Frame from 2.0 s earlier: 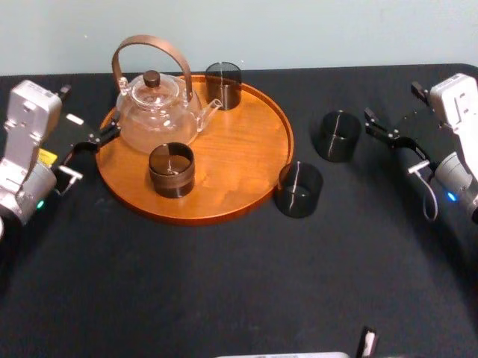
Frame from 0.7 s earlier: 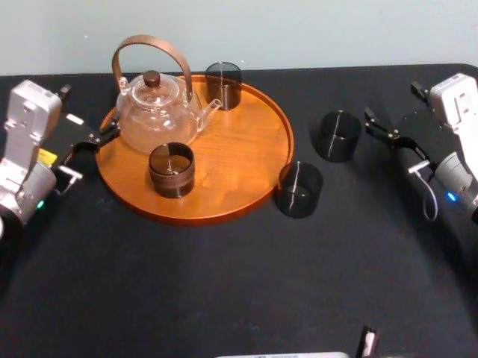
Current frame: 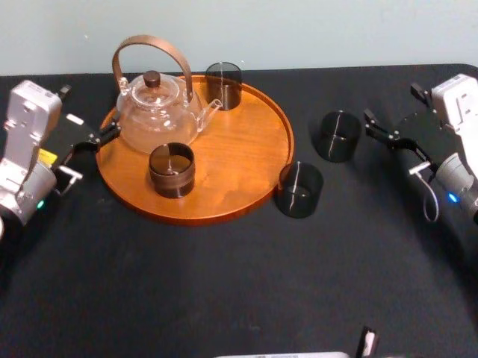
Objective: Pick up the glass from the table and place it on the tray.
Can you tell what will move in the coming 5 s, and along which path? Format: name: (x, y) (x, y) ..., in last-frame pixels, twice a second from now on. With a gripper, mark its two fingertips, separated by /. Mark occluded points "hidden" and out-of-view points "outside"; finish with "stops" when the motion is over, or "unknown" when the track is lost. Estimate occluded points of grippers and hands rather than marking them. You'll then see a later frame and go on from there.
robot's right gripper: (369, 115)/(413, 93) (359, 130)/(402, 104) (329, 157)/(370, 129) (300, 182)/(338, 150) (293, 192)/(329, 160) (293, 198)/(329, 169) (293, 205)/(328, 176) (294, 205)/(329, 178) (293, 203)/(327, 177) (287, 197)/(320, 171) (281, 196)/(313, 170)

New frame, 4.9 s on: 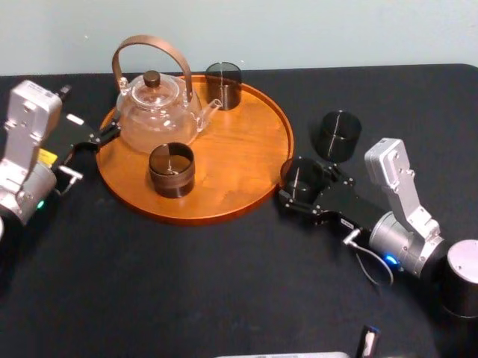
smoked glass cup: (301, 184) (300, 184) (300, 184) (300, 184) (298, 181) (279, 172) (260, 166) (244, 163) (237, 160) (234, 158) (231, 159)
robot's right gripper: (282, 196)/(314, 171) (281, 196)/(313, 170) (283, 194)/(312, 171) (283, 194)/(312, 172) (280, 190)/(309, 167) (263, 182)/(292, 155) (242, 179)/(270, 151) (226, 177)/(252, 148) (221, 173)/(246, 144) (218, 171)/(243, 142) (215, 172)/(240, 143)

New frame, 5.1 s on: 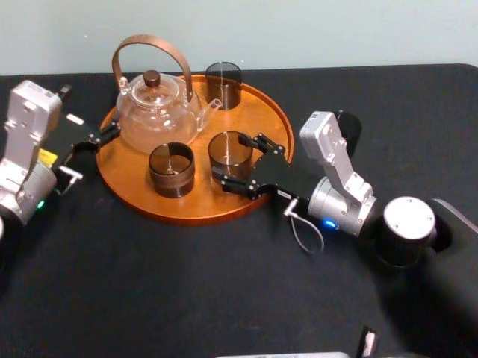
smoked glass cup: (231, 159) (229, 162) (228, 169) stops
robot's right gripper: (214, 172)/(239, 143) (213, 175)/(238, 147) (212, 182)/(236, 154) (211, 183)/(238, 153) (216, 188)/(243, 159) (235, 194)/(264, 165) (266, 194)/(298, 167) (297, 198)/(331, 175) (350, 179)/(388, 162) (358, 158)/(396, 142) (345, 148)/(380, 132)

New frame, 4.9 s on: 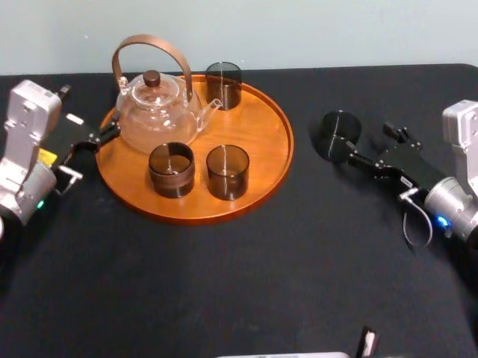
smoked glass cup: (338, 136) (338, 136) (338, 136) (338, 135) (338, 133) (338, 133) (336, 127) (320, 115) (294, 107) (270, 108) (259, 116)
robot's right gripper: (348, 148)/(383, 132) (335, 149)/(368, 132) (327, 147)/(360, 129) (320, 143)/(351, 126) (317, 143)/(348, 125) (318, 142)/(346, 126) (318, 139)/(346, 123) (302, 128)/(329, 107) (273, 121)/(298, 97) (250, 124)/(274, 100) (241, 130)/(264, 106)

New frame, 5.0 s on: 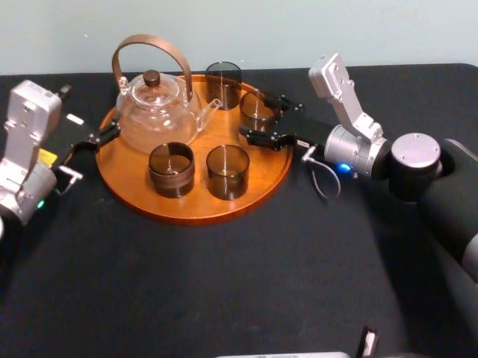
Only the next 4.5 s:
smoked glass cup: (259, 116) (258, 118) (258, 121) (257, 127) stops
robot's right gripper: (241, 130)/(264, 106) (239, 134)/(262, 111) (239, 135)/(263, 111) (242, 138)/(267, 113) (249, 146)/(275, 120) (257, 153)/(283, 127) (261, 156)/(287, 130) (276, 155)/(303, 129) (330, 140)/(363, 118) (359, 121)/(396, 102)

